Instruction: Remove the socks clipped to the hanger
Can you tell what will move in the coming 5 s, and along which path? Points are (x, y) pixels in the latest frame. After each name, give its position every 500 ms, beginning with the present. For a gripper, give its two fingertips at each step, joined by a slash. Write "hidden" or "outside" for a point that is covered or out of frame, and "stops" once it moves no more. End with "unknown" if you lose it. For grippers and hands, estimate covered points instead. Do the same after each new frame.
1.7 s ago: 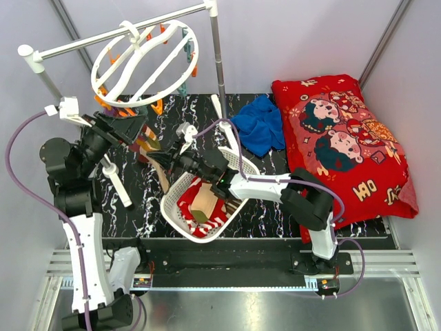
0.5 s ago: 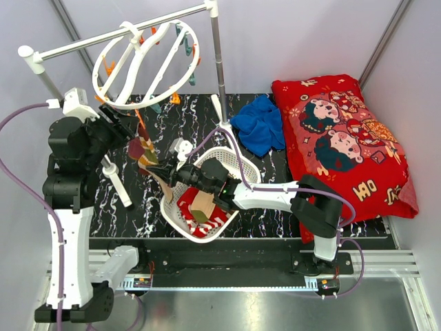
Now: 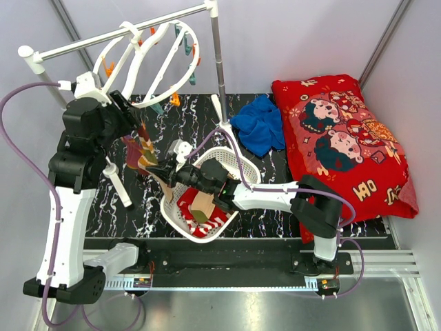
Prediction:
tan and olive striped sock: (152, 161) (169, 170) (187, 178) (200, 190) (209, 201) stops
maroon, purple and orange sock: (132, 150) (133, 150) (133, 149) (134, 149) (135, 150) (137, 150) (139, 150) (141, 151) (144, 154) (146, 159) (146, 159)
maroon, purple and orange sock: hidden hidden hidden hidden hidden (126, 142) (128, 143) (130, 144) (135, 149) stops
robot's left gripper: (123, 116)/(138, 110) (128, 116)/(139, 113) (131, 113)/(136, 111) (135, 110)/(140, 109) (137, 109)/(143, 108) (139, 108)/(146, 106) (144, 108)/(152, 106) (148, 108)/(157, 106) (138, 116)/(156, 112) (116, 131)/(136, 122) (113, 121)/(131, 114)
robot's right gripper: (147, 166)/(147, 166) (147, 167)/(147, 167) (155, 175)/(155, 175) (193, 177)/(193, 177) (205, 193)/(220, 188) (190, 175)/(209, 166) (152, 167)/(165, 150) (133, 148)/(139, 139) (139, 144)/(139, 144) (142, 148)/(142, 148) (141, 151)/(141, 151)

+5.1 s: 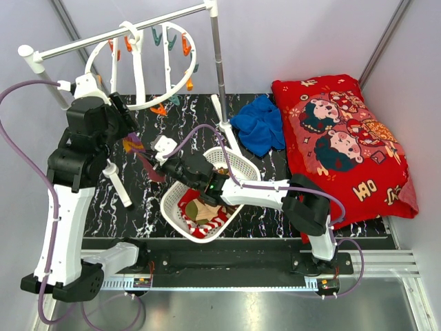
tan and olive striped sock: (210, 204) (210, 204) (210, 204) (210, 204) (212, 206) (216, 206) stops
maroon, purple and orange sock: (146, 157) (145, 160) (149, 159) (163, 164) (192, 188) (200, 197) stops
maroon, purple and orange sock: (134, 148) (134, 148) (133, 148) (134, 148) (134, 148) (135, 149) (137, 149) (140, 150) (141, 148) (145, 151) (151, 151)
robot's left gripper: (114, 121)/(131, 114) (116, 120)/(129, 115) (122, 114)/(125, 113) (126, 112)/(129, 111) (128, 112)/(131, 111) (130, 112)/(133, 112) (135, 111)/(138, 110) (143, 110)/(146, 109) (149, 110)/(151, 109) (151, 111)/(154, 110) (136, 120)/(152, 115)
robot's right gripper: (141, 151)/(141, 151) (140, 152)/(140, 152) (141, 155)/(141, 155) (161, 158)/(161, 158) (201, 182)/(201, 182) (217, 187)/(225, 186) (203, 167)/(221, 160) (157, 164)/(172, 147) (137, 157)/(149, 139) (138, 146)/(139, 144) (147, 147)/(147, 147)

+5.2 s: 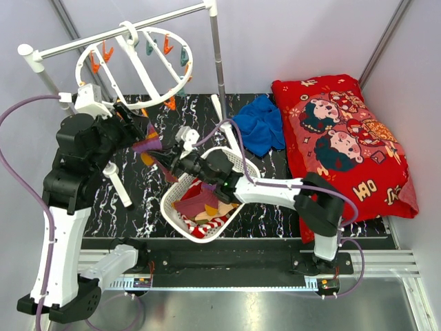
white round clip hanger: (134, 68) (138, 70) (136, 72) (138, 72) (139, 72) (140, 72) (142, 71) (145, 70) (139, 71) stops
maroon, purple and orange sock: (153, 151) (156, 156) (158, 161) (158, 164) (157, 164) (156, 164) (155, 165) (155, 165) (159, 187) (178, 194) (202, 193)
robot's left gripper: (129, 124)/(147, 118) (118, 125)/(139, 120) (136, 120)/(148, 117) (146, 114)/(156, 121) (147, 110)/(155, 119) (149, 109)/(153, 117) (149, 109)/(152, 115) (148, 107)/(151, 112) (148, 106)/(149, 107) (147, 105)/(150, 109) (137, 121)/(150, 119)
robot's right gripper: (149, 150)/(149, 149) (153, 162)/(153, 162) (154, 165)/(154, 165) (153, 171)/(153, 171) (152, 174)/(152, 174) (152, 175)/(152, 175) (151, 177)/(151, 177) (152, 178)/(152, 177) (152, 180)/(152, 180) (166, 186)/(166, 186) (196, 171)/(196, 171)

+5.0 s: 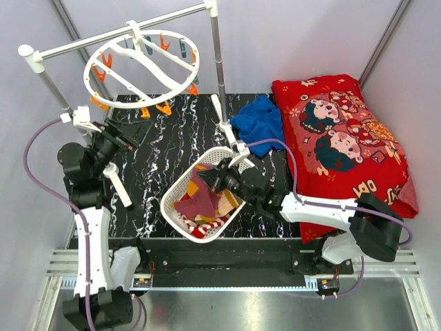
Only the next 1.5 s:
robot's left gripper: (136, 123)/(149, 120) (133, 156)/(151, 151) (151, 168)/(169, 172) (159, 169)/(175, 179)
robot's right gripper: (199, 172)/(199, 172) (211, 185)/(220, 185) (218, 178)/(240, 173) (242, 182)/(262, 175)

